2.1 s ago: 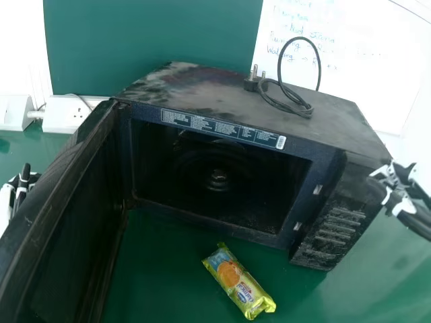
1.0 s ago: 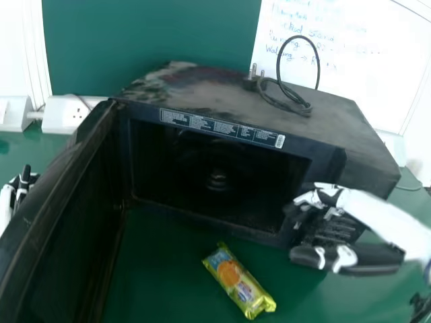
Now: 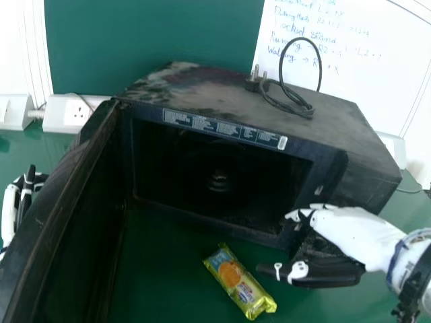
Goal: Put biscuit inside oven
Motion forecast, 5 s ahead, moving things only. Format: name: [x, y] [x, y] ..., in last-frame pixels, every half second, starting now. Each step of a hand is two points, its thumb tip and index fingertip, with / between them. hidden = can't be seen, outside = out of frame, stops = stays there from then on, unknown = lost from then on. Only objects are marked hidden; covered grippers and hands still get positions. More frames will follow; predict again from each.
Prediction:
right robot hand: [257, 268]/[279, 223] [246, 273]/[271, 234] [223, 286]/[254, 248] [209, 292]/[244, 259] [210, 287]/[247, 261] [220, 282]/[259, 264] [218, 288]/[256, 266] [209, 293]/[246, 267] [207, 290]/[244, 265] [209, 283]/[246, 261] [208, 284]/[246, 262]

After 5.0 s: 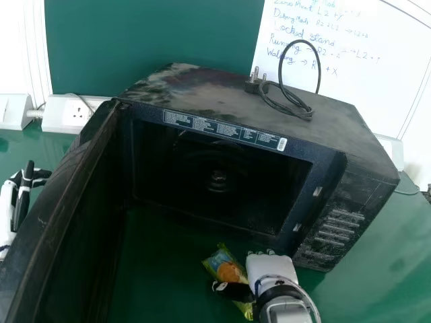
yellow-green biscuit packet: [238, 281] [238, 282] [236, 282] [235, 280] [233, 279] [232, 275] [226, 256] [220, 235] [213, 214] [209, 195] [208, 179]
right robot hand: [208, 284]/[246, 262] [208, 290]/[246, 266] [210, 288]/[244, 265] [213, 283]/[241, 265] [212, 282]/[239, 266] [211, 278]/[239, 263] [206, 260]/[234, 243] [200, 239]/[228, 222] [192, 219]/[222, 201] [190, 200]/[218, 183] [189, 185]/[216, 169]

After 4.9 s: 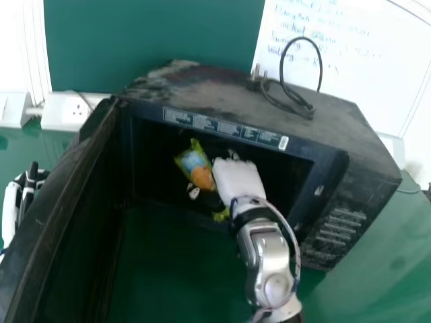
yellow-green biscuit packet: [207, 180] [210, 176] [213, 171] [215, 166] [203, 177] [202, 179] [203, 180] [203, 180] [203, 180] [204, 180] hidden
black microwave door: [66, 237] [66, 237] [66, 237] [66, 237] [66, 237] [66, 237] [66, 237] [66, 237] [73, 237] [121, 230] [207, 207]
left robot hand: [35, 162]/[54, 174] [35, 163]/[53, 175] [34, 164]/[53, 175] [34, 164]/[52, 176] [34, 164]/[52, 176] [34, 164]/[52, 175] [34, 164]/[52, 175] [38, 171]/[55, 169] [45, 182]/[61, 162] [65, 206]/[78, 155] [94, 223]/[110, 161]
right robot hand: [189, 186]/[215, 170] [192, 181]/[218, 165] [195, 176]/[220, 161] [198, 171]/[222, 157] [190, 182]/[213, 154] [183, 197]/[209, 166] [185, 209]/[210, 166] [211, 222]/[234, 168] [247, 223]/[267, 168] [324, 183]/[335, 156] [380, 163]/[381, 148]

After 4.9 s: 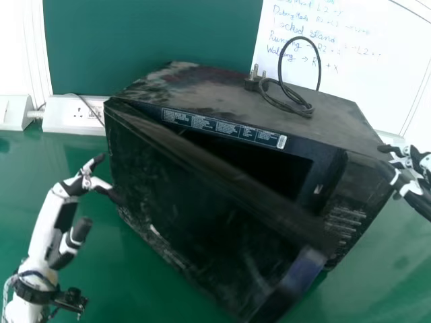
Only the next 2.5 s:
black microwave door: [205, 210] [214, 197] [222, 186] stops
left robot hand: [88, 221]/[104, 156] [120, 231]/[133, 180] [138, 233]/[150, 197] [93, 198]/[113, 183] [53, 168]/[80, 172] [33, 162]/[61, 172]
right robot hand: [377, 164]/[378, 148] [390, 162]/[393, 150] [399, 160]/[404, 152] [394, 157]/[399, 153] [390, 155]/[396, 154] [392, 154]/[398, 154]

